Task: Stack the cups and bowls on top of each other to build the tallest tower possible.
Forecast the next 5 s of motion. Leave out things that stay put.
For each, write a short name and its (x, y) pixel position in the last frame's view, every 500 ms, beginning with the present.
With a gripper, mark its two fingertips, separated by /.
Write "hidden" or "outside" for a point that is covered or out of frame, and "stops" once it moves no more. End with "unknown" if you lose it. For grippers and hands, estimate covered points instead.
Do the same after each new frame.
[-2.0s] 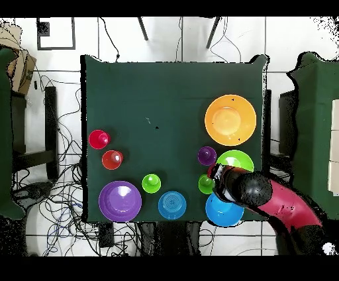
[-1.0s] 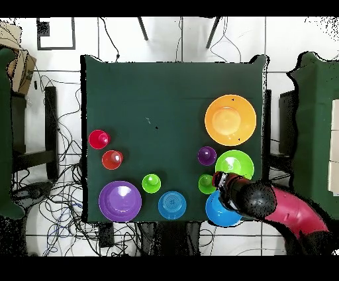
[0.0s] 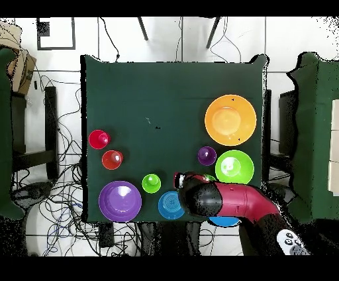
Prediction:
gripper: (183, 174)/(194, 175) (187, 175)/(197, 176) (188, 175)/(198, 177) (189, 175)/(200, 176) (193, 179)/(204, 181) (184, 176)/(195, 178) (171, 174)/(183, 174) (172, 172)/(183, 173) (167, 173)/(179, 174) (162, 176)/(173, 176) (177, 180)/(188, 182)

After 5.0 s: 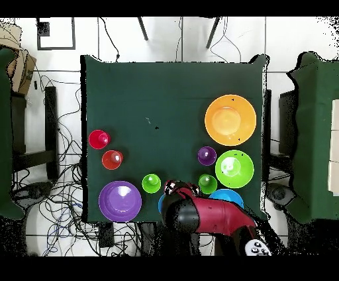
gripper: (176, 179)/(187, 181) (181, 183)/(191, 186) (180, 186)/(190, 189) (181, 187)/(191, 189) (183, 185)/(193, 188) (203, 180)/(212, 184) (232, 176)/(241, 181) (237, 168)/(246, 173) (219, 158)/(228, 162) (207, 154)/(217, 157) (203, 150)/(214, 153)

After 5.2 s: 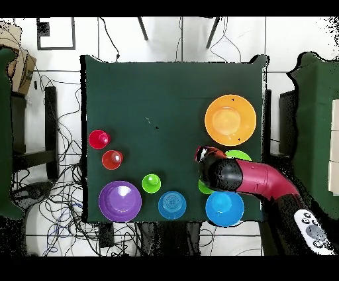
gripper: (205, 149)/(215, 152) (221, 145)/(231, 149) (231, 141)/(242, 146) (234, 137)/(245, 142) (237, 135)/(248, 140) (237, 133)/(248, 137) (238, 128)/(249, 132) (236, 119)/(247, 124) (237, 112)/(248, 117) (236, 109)/(248, 113) (236, 108)/(247, 112)

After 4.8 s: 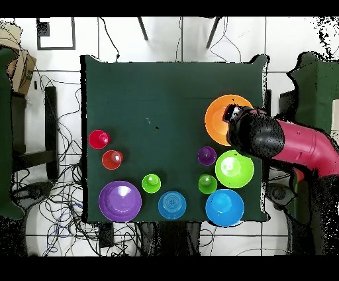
gripper: (237, 108)/(249, 112) (234, 106)/(245, 110) (224, 96)/(236, 99) (217, 94)/(229, 97) (211, 103)/(223, 106) (208, 115)/(218, 117) (197, 122)/(208, 124) (169, 110)/(180, 112) (167, 103)/(178, 106) (215, 110)/(225, 115) (247, 121)/(256, 127)

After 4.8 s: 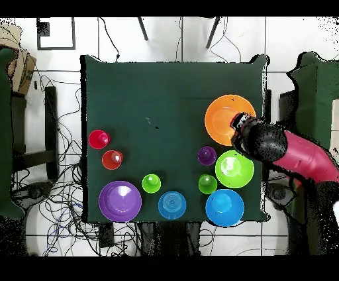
gripper: (244, 119)/(254, 125) (239, 120)/(249, 126) (219, 114)/(229, 119) (215, 113)/(225, 118) (216, 121)/(226, 125) (209, 130)/(219, 135) (203, 140)/(213, 144) (203, 148)/(213, 153) (205, 148)/(215, 153) (213, 132)/(223, 137) (221, 121)/(231, 126)

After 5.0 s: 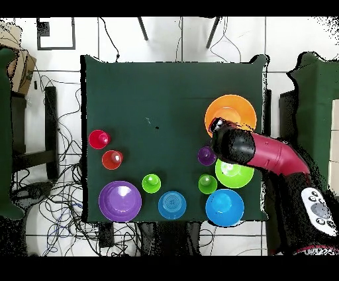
gripper: (221, 121)/(230, 126) (228, 109)/(238, 114) (233, 101)/(242, 106) (210, 95)/(220, 99) (177, 85)/(187, 89) (149, 74)/(159, 78) (135, 70)/(145, 75) (159, 81)/(169, 86) (216, 105)/(225, 111) (222, 127)/(232, 132) (195, 131)/(205, 135)

